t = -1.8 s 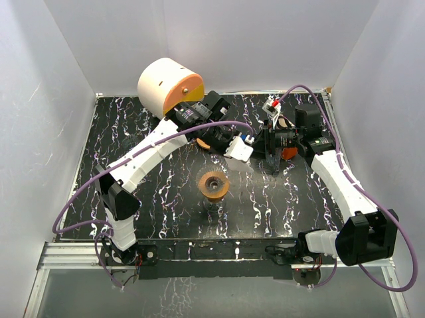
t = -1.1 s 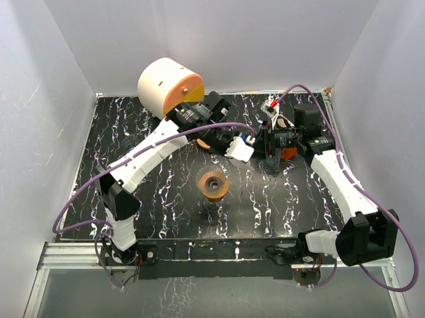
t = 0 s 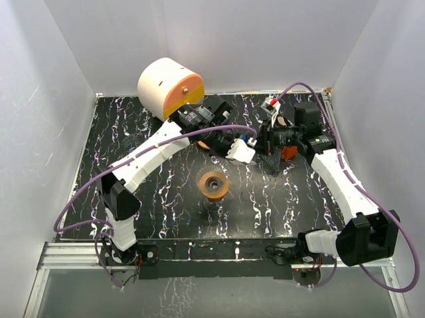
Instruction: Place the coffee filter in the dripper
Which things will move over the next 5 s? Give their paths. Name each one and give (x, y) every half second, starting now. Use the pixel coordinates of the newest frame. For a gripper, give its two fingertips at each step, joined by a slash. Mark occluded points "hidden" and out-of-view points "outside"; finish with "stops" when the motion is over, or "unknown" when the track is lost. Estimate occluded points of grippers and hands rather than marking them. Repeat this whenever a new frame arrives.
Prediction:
robot's right gripper: (242, 149)/(243, 148) (244, 148)/(244, 147) (242, 155)/(244, 149) (242, 156)/(244, 152) (243, 156)/(244, 153) (241, 158)/(243, 155) (241, 158)/(243, 154) (244, 153)/(245, 152) (246, 149)/(247, 148) stops

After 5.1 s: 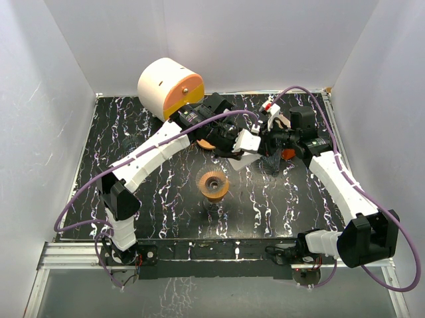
white paper coffee filter: (244, 159) (244, 149) (228, 148) (213, 160) (209, 173) (208, 178) (211, 181) stops
robot's left gripper: (241, 159)/(241, 160) (237, 144)/(234, 159) (182, 108)/(189, 127) (157, 115)/(168, 127) (159, 122)/(170, 132) (175, 140)/(183, 152) (189, 140)/(193, 153) (204, 149)/(205, 165) (203, 163)/(205, 178) (203, 163)/(206, 177) (205, 170)/(206, 179)
robot's right gripper: (247, 148)/(248, 147) (246, 144)/(246, 143) (234, 142)/(235, 141) (218, 155)/(218, 154) (215, 167)/(215, 166) (217, 174)/(218, 167) (222, 172)/(223, 163) (219, 175)/(220, 166) (219, 171)/(220, 161) stops

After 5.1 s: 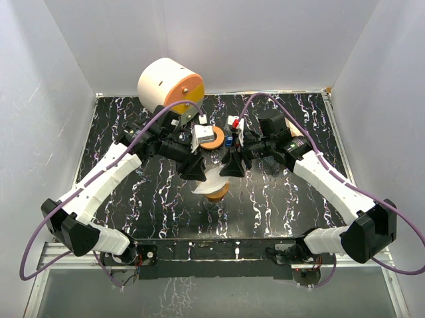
robot's left gripper: (205, 170)/(207, 179) (206, 169)/(206, 173) (205, 163)/(207, 172) (202, 167)/(205, 178) (201, 166)/(205, 180) (199, 164)/(205, 179) (198, 163)/(205, 181) (198, 158)/(206, 177) (200, 155)/(208, 173) (201, 158)/(208, 173) (202, 158)/(210, 172)
robot's right gripper: (219, 173)/(221, 162) (220, 175)/(222, 163) (223, 176)/(224, 164) (221, 174)/(224, 163) (221, 172)/(224, 161) (220, 173)/(224, 162) (220, 175)/(223, 162) (221, 174)/(224, 157) (227, 175)/(227, 155) (224, 195)/(219, 173) (217, 202)/(212, 183)

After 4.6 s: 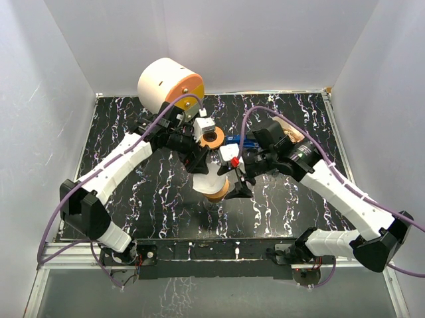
robot's left gripper: (201, 157)/(209, 172) (202, 158)/(210, 172) (201, 161)/(209, 175) (202, 163)/(210, 177) (201, 164)/(208, 180) (203, 159)/(209, 177) (193, 143)/(202, 160) (145, 119)/(164, 129) (125, 135)/(146, 139) (127, 144)/(140, 147) (132, 148)/(139, 151)
robot's right gripper: (223, 197)/(217, 176) (217, 201)/(211, 182) (218, 200)/(214, 182) (216, 204)/(211, 186) (216, 203)/(211, 184) (215, 201)/(209, 179) (229, 179)/(226, 155) (250, 154)/(259, 133) (271, 157)/(290, 143) (278, 159)/(298, 146) (284, 159)/(305, 149)

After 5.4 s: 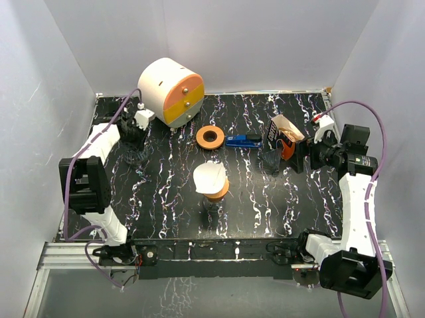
clear glass carafe: (136, 150) (160, 154) (168, 157) (168, 157) (168, 157) (168, 157) (169, 158) (173, 159) (177, 161) (180, 162) (181, 163)
orange wooden ring: (210, 137) (210, 137) (210, 137) (210, 137) (210, 137) (210, 137) (209, 135) (206, 130) (203, 125) (199, 126) (192, 136)
robot's left gripper: (141, 148)/(143, 150) (165, 154)/(166, 154) (171, 153)/(178, 159) (166, 135)/(179, 145) (155, 128)/(170, 138) (153, 130)/(168, 139) (138, 130)/(156, 139) (142, 142)/(159, 146) (157, 147)/(169, 148) (173, 150)/(183, 151) (145, 133)/(161, 138)
robot's right gripper: (286, 161)/(306, 153) (281, 152)/(296, 145) (243, 145)/(254, 133) (214, 141)/(225, 131) (208, 136)/(222, 126) (210, 137)/(222, 129) (212, 137)/(219, 132) (210, 127)/(216, 122) (206, 115)/(213, 110) (204, 122)/(210, 116) (190, 138)/(195, 131)

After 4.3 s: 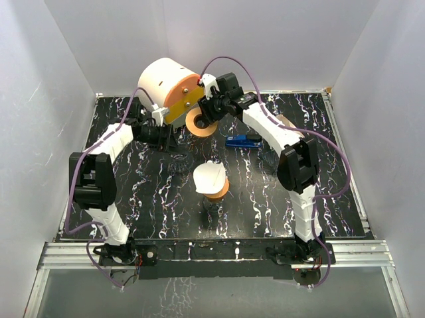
orange wooden ring: (201, 122) (194, 133) (188, 144) (182, 152) stops
dark translucent cone dripper: (271, 161) hidden hidden hidden hidden hidden (271, 161) (271, 161) (271, 161) (272, 163) (276, 169)
robot's left gripper: (170, 151)/(181, 152) (158, 139)/(172, 144) (137, 133)/(155, 137) (136, 133)/(154, 138) (135, 134)/(153, 139) (135, 134)/(153, 139) (133, 134)/(153, 139) (131, 134)/(151, 139) (135, 134)/(154, 139) stops
robot's right gripper: (204, 119)/(210, 114) (196, 132)/(201, 125) (184, 142)/(189, 135) (183, 150)/(188, 143) (183, 150)/(188, 143) (182, 150)/(189, 139) (199, 119)/(210, 105) (246, 127)/(259, 115) (259, 151)/(272, 140) (262, 165)/(268, 154) (268, 164)/(269, 161)

